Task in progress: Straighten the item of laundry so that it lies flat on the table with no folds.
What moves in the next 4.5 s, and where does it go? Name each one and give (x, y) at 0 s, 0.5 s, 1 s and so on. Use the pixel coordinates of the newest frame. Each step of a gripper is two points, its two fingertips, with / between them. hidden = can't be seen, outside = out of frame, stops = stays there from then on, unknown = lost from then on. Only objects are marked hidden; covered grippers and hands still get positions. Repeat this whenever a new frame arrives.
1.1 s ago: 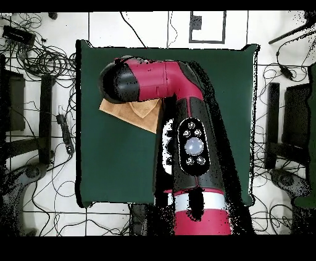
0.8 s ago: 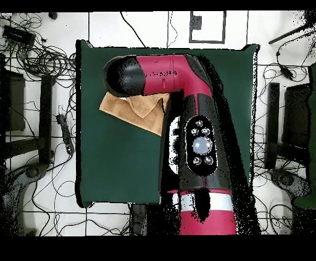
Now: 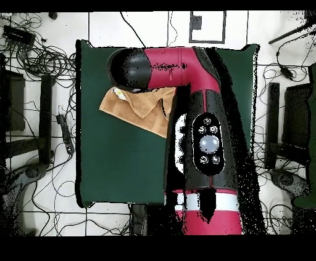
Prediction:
gripper: (146, 65)/(158, 67) (146, 65)/(158, 67) (146, 65)/(158, 67) (146, 66)/(158, 68) (146, 71)/(157, 73) (146, 77)/(157, 78) (145, 83)/(156, 85) (144, 97)/(154, 99) (143, 101)/(153, 103) (141, 90)/(151, 91)

